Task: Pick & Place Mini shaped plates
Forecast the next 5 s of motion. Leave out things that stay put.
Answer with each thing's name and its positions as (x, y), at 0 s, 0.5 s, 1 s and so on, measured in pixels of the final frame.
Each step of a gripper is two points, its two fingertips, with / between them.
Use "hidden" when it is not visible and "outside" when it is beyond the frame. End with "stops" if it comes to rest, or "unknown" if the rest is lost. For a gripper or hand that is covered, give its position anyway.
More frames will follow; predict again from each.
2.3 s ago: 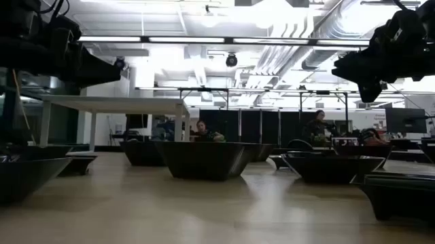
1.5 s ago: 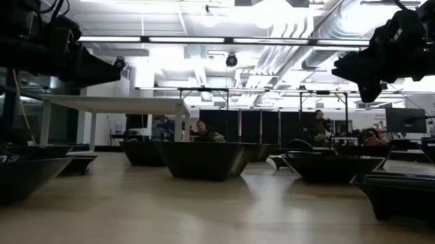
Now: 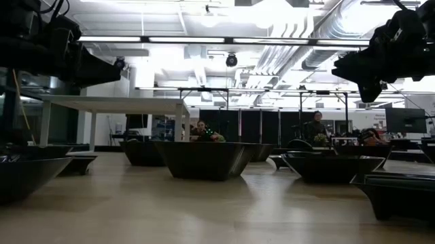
robot's right gripper: (335, 67)/(333, 73) (335, 66)/(333, 73) (335, 66)/(333, 73) (335, 66)/(333, 73) (335, 53)/(334, 59) (334, 52)/(335, 59) (344, 86)/(347, 91) (371, 113)/(377, 115) (383, 115)/(392, 117) (387, 123)/(398, 126) (379, 136)/(407, 139)

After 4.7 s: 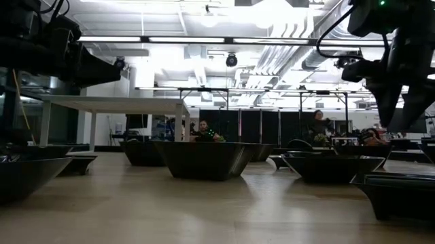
small black square bowl: (364, 157) (364, 157) (364, 157) (364, 157) (364, 157) (364, 156) (360, 150) (342, 126) (311, 82) (254, 66) (206, 68)
robot's right gripper: (384, 129)/(402, 132) (378, 142)/(408, 144) (369, 154)/(400, 160) (372, 153)/(400, 160) (377, 155)/(391, 158) (380, 156)/(384, 157) (380, 154)/(381, 154) (356, 125)/(356, 125) (323, 87)/(324, 87) (259, 70)/(259, 70) (214, 72)/(214, 72)

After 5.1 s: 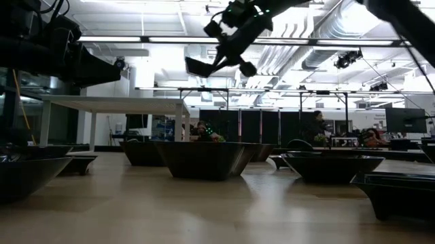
small black square bowl: (200, 68) (183, 78) (176, 83) (171, 87) (167, 92) stops
robot's right gripper: (210, 72)/(210, 72) (191, 84)/(191, 84) (188, 87)/(188, 87) (183, 89)/(183, 89) (180, 90)/(181, 91) (179, 86)/(186, 93) (214, 70)/(222, 76) (247, 59)/(253, 63) (253, 55)/(258, 62) (263, 97)/(269, 102) (264, 126)/(271, 130)

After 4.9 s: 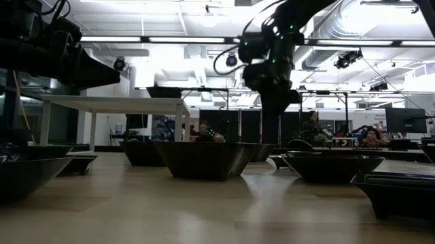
small black square bowl: (255, 152) (255, 152) (255, 152) (255, 152) (255, 150) (244, 125) (221, 71) (198, 52) (185, 60) (171, 67) (167, 76)
robot's right gripper: (267, 121)/(273, 124) (260, 141)/(269, 145) (260, 149)/(267, 151) (265, 150)/(268, 150) (267, 150)/(268, 150) (264, 125)/(264, 125) (235, 69)/(236, 69) (209, 56)/(209, 56) (189, 61)/(189, 61) (180, 71)/(180, 71) (181, 78)/(181, 78)

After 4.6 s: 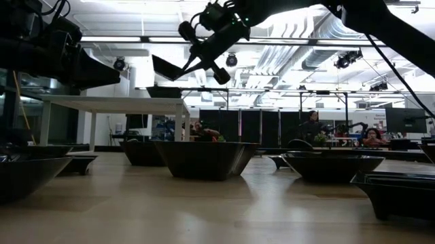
small black square bowl: (168, 68) (166, 78) (164, 87) (163, 89) stops
robot's right gripper: (181, 73)/(181, 73) (181, 78)/(181, 78) (180, 80)/(182, 82) (184, 70)/(187, 74) (216, 60)/(220, 63) (220, 30)/(223, 34) (240, 3)/(242, 8) (238, 2)/(240, 9) (369, 90)/(373, 94) (384, 112)/(404, 118) (402, 100)/outside

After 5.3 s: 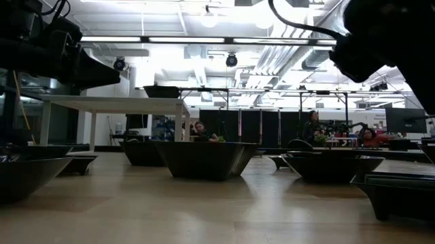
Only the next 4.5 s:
small black square bowl: (431, 153) (431, 153) (431, 153) (431, 153) (431, 153) (429, 157) (431, 143) (402, 116) (363, 87) (325, 58)
robot's left gripper: (118, 82)/(117, 77) (118, 82)/(117, 77) (118, 82)/(117, 77) (118, 82)/(117, 77) (118, 82)/(117, 77) (118, 82)/(117, 77) (118, 82)/(117, 77) (118, 82)/(117, 77) (119, 76)/(118, 70) (127, 46)/(123, 34)
robot's right gripper: outside outside outside outside outside outside outside outside (416, 2)/(416, 2) (352, 46)/(352, 46)

